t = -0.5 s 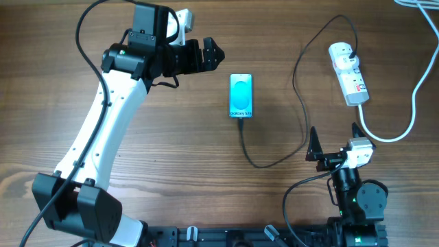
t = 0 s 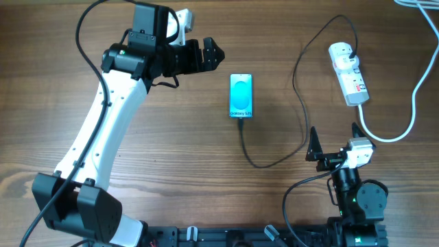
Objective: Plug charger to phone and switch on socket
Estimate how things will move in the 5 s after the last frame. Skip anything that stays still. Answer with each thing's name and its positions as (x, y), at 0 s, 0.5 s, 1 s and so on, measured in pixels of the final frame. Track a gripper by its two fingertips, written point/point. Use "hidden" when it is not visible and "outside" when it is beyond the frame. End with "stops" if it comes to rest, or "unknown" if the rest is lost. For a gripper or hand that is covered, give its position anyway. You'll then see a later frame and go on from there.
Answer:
robot's left gripper: (193, 61)/(222, 56) (190, 61)/(221, 56) (159, 101)/(193, 96) (143, 132)/(176, 126) (139, 138)/(171, 134) (140, 138)/(171, 137) (136, 138)/(167, 138) (127, 129)/(159, 130) (118, 131)/(154, 131) (110, 133)/(147, 130) (109, 133)/(146, 130)

